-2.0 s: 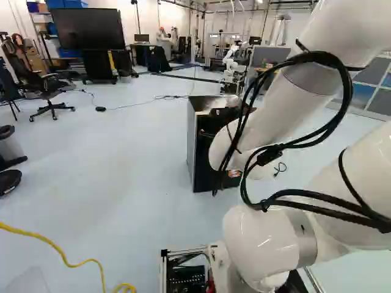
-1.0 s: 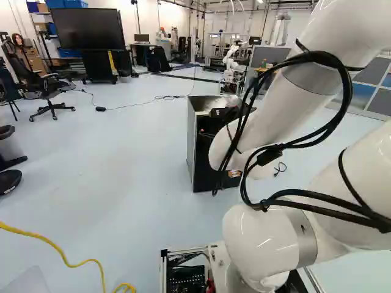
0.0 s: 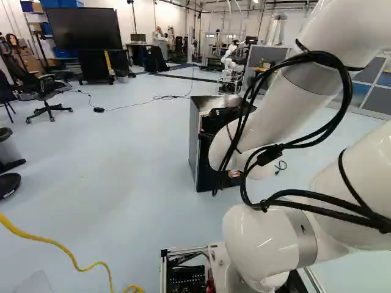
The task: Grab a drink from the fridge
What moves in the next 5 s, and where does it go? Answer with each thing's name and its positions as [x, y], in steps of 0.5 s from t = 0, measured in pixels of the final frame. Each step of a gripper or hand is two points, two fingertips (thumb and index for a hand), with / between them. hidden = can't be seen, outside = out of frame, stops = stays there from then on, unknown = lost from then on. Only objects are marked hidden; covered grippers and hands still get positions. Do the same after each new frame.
robot gripper: [200, 132]/[237, 131] [200, 132]/[237, 131] [200, 132]/[237, 131] [199, 132]/[236, 131] [196, 128]/[231, 126] [198, 123]/[230, 123] [199, 120]/[229, 121] [199, 121]/[227, 123] [199, 123]/[223, 127] [198, 126]/[220, 131] [198, 126]/[219, 131]

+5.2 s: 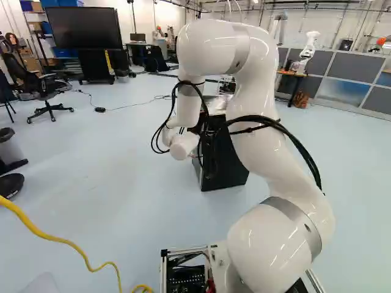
black mini fridge door: [231, 151] [231, 151] [231, 151] [231, 151] [231, 151] [231, 151] [231, 151] [233, 154] [237, 159] [240, 162] [241, 163]
robot gripper: [198, 126]/[219, 131] [199, 125]/[219, 130] [201, 124]/[220, 129] [203, 123]/[221, 128] [204, 122]/[223, 127] [207, 122]/[222, 126] [210, 122]/[219, 125] [214, 126]/[220, 128] [220, 133]/[226, 135] [223, 139]/[238, 143] [225, 141]/[244, 147]

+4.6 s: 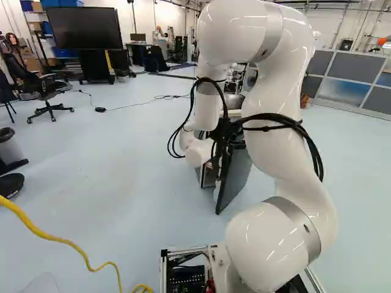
black mini fridge door: [240, 162] [241, 163] [242, 164] [242, 164] [246, 166] [250, 167] [258, 169] [266, 169] [272, 169] [276, 168] [280, 166]
robot gripper: [224, 140]/[240, 145] [225, 142]/[246, 148] [229, 143]/[250, 150] [233, 144]/[254, 153] [242, 145]/[261, 156] [253, 146]/[269, 159] [268, 146]/[282, 159] [281, 145]/[294, 158] [292, 144]/[304, 156] [299, 141]/[311, 153] [305, 139]/[317, 151]

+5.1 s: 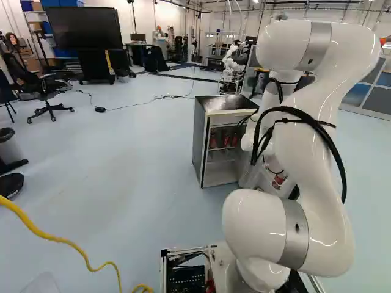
robot gripper: [307, 139]/[318, 150] [312, 136]/[322, 148] [316, 135]/[327, 146] [319, 133]/[329, 144] [315, 135]/[327, 146] [305, 134]/[322, 145] [294, 133]/[315, 143] [279, 130]/[305, 138] [260, 126]/[288, 131] [243, 125]/[271, 127] [230, 133]/[257, 133]

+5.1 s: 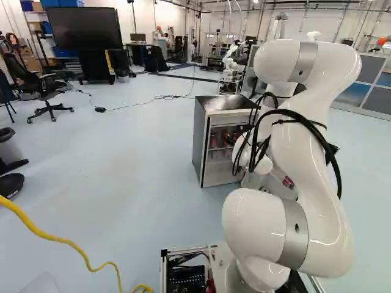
white game controller: hidden hidden hidden hidden hidden hidden hidden hidden [18, 273] [19, 279] [18, 282]
robot gripper: [227, 136]/[254, 135] [224, 142]/[250, 141] [222, 146]/[246, 145] [220, 149]/[243, 147] [218, 150]/[240, 149] [217, 150]/[238, 149] [216, 149]/[237, 148] [216, 148]/[236, 146] [215, 146]/[234, 145] [213, 147]/[231, 146] [211, 147]/[228, 146]
hand on the left: outside outside outside outside outside outside outside outside [12, 256]/[5, 244] [12, 265]/[4, 251] [10, 267]/[2, 256]
hand on the right: outside outside outside outside outside outside outside outside [17, 266]/[39, 266] [18, 273]/[40, 272] [16, 276]/[38, 274]

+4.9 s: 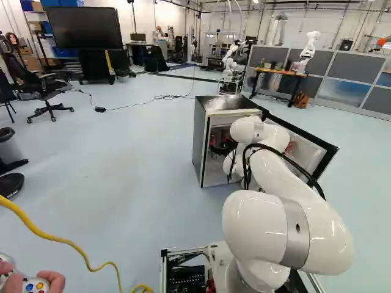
red drink can: [213, 141] [213, 141] [213, 141] [213, 141] [214, 141] [214, 139] [215, 139] [216, 139] [218, 139] [222, 139] [225, 139]
robot gripper: [211, 147]/[229, 146] [210, 148]/[227, 146] [209, 148]/[225, 147] [209, 147]/[223, 146] [210, 145]/[219, 144] [211, 144]/[219, 142] [211, 142]/[220, 141] [212, 143]/[221, 142] [214, 143]/[223, 142] [218, 143]/[228, 142] [221, 143]/[230, 142]
hand on the left: [10, 267]/[2, 256] [8, 268]/[1, 258] [5, 269]/[1, 259] [5, 268]/[1, 259] [5, 270]/[1, 259] [4, 272]/[1, 257] [2, 280]/[1, 255] [1, 281]/[2, 253] [1, 282]/[4, 255] outside outside
hand on the right: [17, 275]/[38, 274] [13, 278]/[35, 275] [11, 278]/[34, 275] [36, 280]/[34, 275] [36, 279]/[36, 275] [34, 277]/[38, 276] [34, 278]/[38, 277] [32, 278]/[38, 278] [23, 276]/[40, 280] outside outside

